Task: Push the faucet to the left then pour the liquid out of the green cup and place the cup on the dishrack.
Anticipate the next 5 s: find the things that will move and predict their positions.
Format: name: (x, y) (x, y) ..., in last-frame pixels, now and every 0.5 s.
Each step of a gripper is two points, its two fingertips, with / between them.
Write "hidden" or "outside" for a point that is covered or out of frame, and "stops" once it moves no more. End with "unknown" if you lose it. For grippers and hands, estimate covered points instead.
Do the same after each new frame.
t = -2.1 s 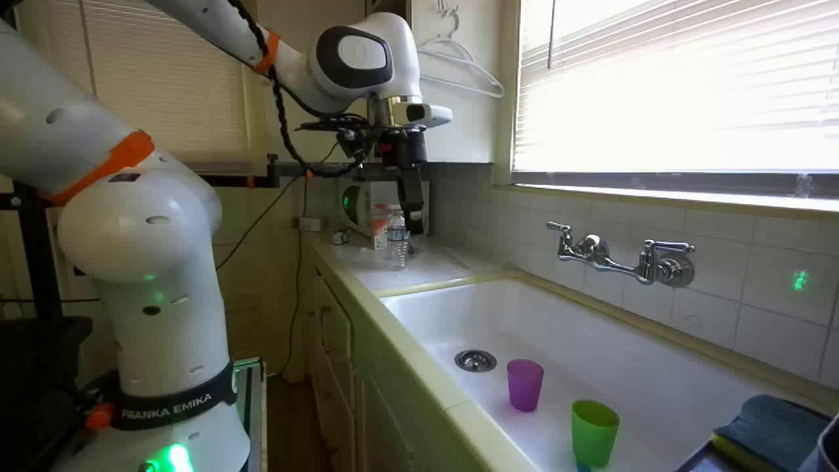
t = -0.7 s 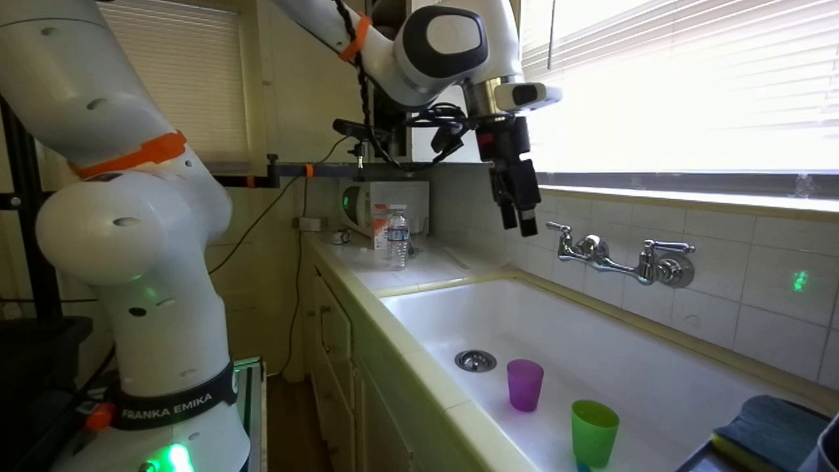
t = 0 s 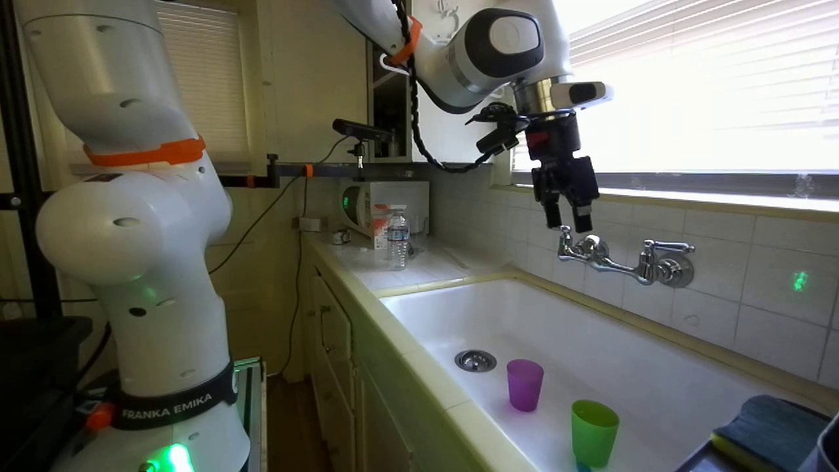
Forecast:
chrome faucet spout: (593, 246) (593, 246) (593, 246) (592, 246) (590, 246) (587, 246) (584, 246) (580, 245) (574, 243) stops
gripper: (585, 231)/(557, 228) (616, 237)/(588, 230) (632, 254)/(613, 247) (627, 251)/(627, 251) (612, 253)/(612, 253) (597, 250)/(597, 250) (595, 250)/(595, 250) (579, 248)/(579, 248) (570, 247)/(570, 247) (556, 246)/(556, 246) (550, 248)/(549, 248)

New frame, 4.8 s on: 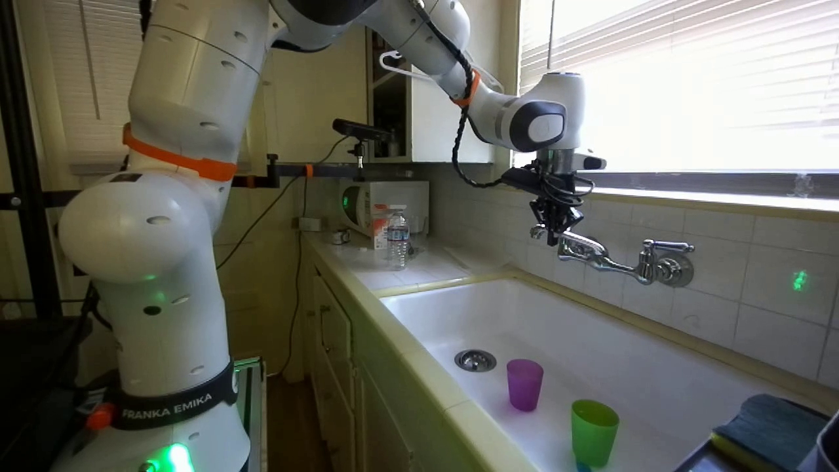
gripper: (553, 245)/(553, 245) (550, 247)/(550, 247) (554, 243)/(553, 243) (558, 237)/(558, 237) (561, 257)/(559, 256) (589, 311)/(570, 297) (620, 360)/(588, 326) (619, 368)/(590, 333) (624, 417)/(595, 375) (628, 445)/(594, 401) (638, 457)/(602, 412)

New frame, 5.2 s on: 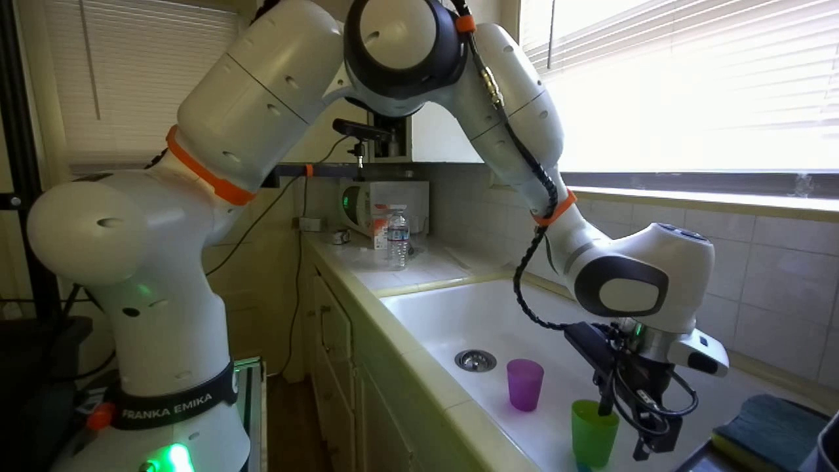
green plastic cup: (594, 433) (597, 434) (600, 431) (600, 431) (600, 429) (597, 425) (617, 421) (639, 416) (660, 412) (678, 403) (689, 389)
gripper: (639, 458)/(603, 415) (629, 447)/(615, 431) (623, 436)/(618, 431) (632, 449)/(607, 422) (619, 438)/(616, 435) (614, 435)/(613, 433) (644, 420)/(641, 418) (672, 409)/(669, 409) (683, 395)/(680, 395) (698, 382)/(695, 383) (703, 364)/(700, 365)

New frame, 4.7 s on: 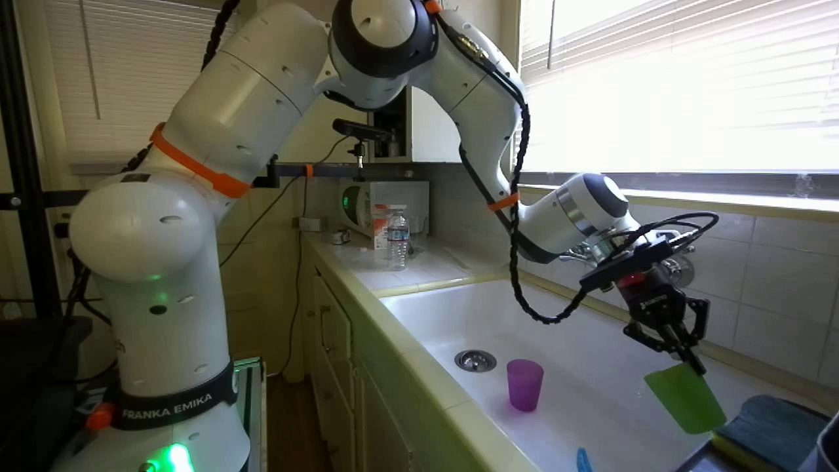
green plastic cup: (686, 397) (692, 382) (698, 369) (703, 355) (709, 338) (712, 314) (713, 286) (714, 258) (709, 237) (701, 213) (695, 203)
gripper: (702, 372)/(699, 373) (704, 355)/(701, 357) (706, 340)/(704, 342) (710, 324)/(708, 326) (710, 310)/(708, 312) (712, 281)/(710, 284) (707, 256)/(705, 259) (704, 228)/(703, 231) (697, 211)/(696, 213) (686, 187)/(686, 189) (679, 180)/(679, 182)

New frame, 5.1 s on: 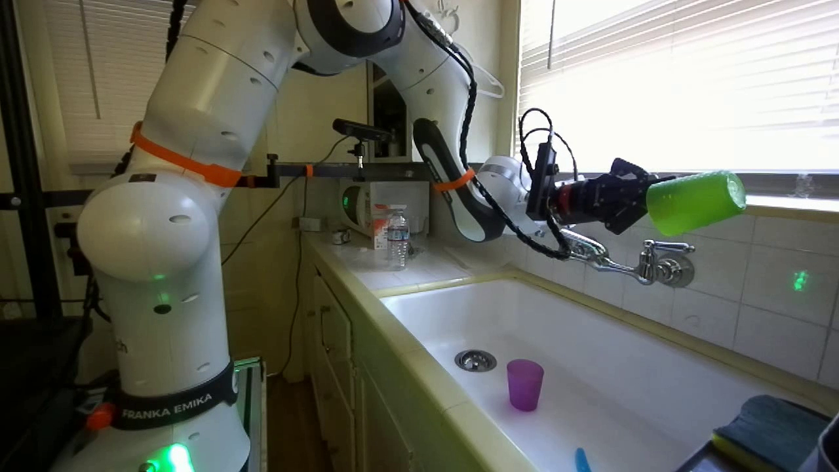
green plastic cup: (695, 203) (693, 207) (690, 217) (686, 258) (668, 277) (661, 289) (669, 293) (694, 291) (733, 293) (778, 299) (818, 302)
gripper: (678, 180)/(678, 182) (674, 180)/(674, 182) (679, 193)/(679, 195) (686, 227)/(685, 230) (670, 248)/(668, 250) (670, 262)/(667, 264) (686, 268)/(683, 269) (707, 259)/(704, 260) (758, 248)/(754, 250) (811, 251)/(806, 253) outside

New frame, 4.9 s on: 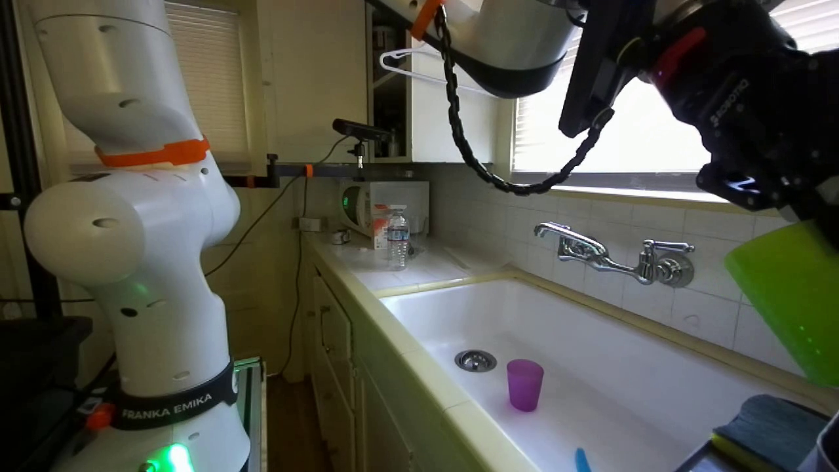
green plastic cup: (815, 300) (838, 314) hidden hidden hidden hidden hidden hidden hidden hidden hidden
gripper: outside outside outside outside outside outside outside outside outside (702, 288)/(658, 266) (611, 292)/(576, 267)

